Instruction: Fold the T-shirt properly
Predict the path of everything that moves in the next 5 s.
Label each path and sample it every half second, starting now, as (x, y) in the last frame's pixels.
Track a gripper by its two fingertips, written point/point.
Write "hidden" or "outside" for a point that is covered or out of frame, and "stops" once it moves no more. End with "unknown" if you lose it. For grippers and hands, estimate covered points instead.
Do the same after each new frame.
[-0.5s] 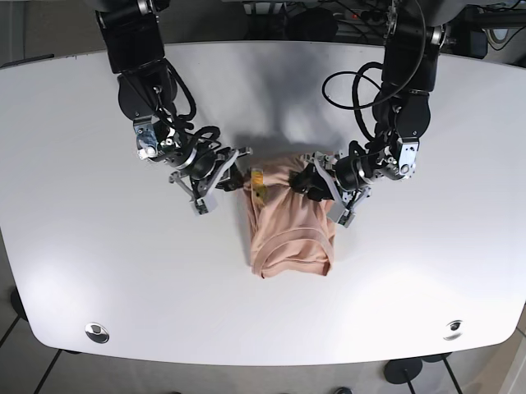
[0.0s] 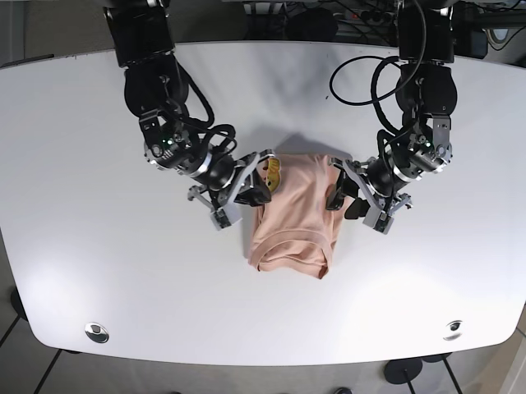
pink T-shirt: (297, 213) (293, 212) (288, 212) (284, 216) (437, 202) (513, 156) (523, 145) stops
robot's left gripper: (350, 223)/(333, 215) (350, 185)/(336, 181) (350, 212)/(334, 205) (305, 222)/(269, 211) (466, 203)/(436, 194) outside/(518, 134) (432, 207)/(403, 194) (384, 80)/(353, 74) outside outside (361, 2)/(339, 1)
robot's right gripper: (260, 201)/(256, 203) (265, 199)/(260, 200) (241, 217)/(236, 218) (168, 220)/(163, 220) (170, 221)/(166, 221) (179, 220)/(174, 220) (150, 198)/(144, 198) (149, 61)/(143, 62) outside (183, 11)/(179, 10) (184, 17)/(180, 17)

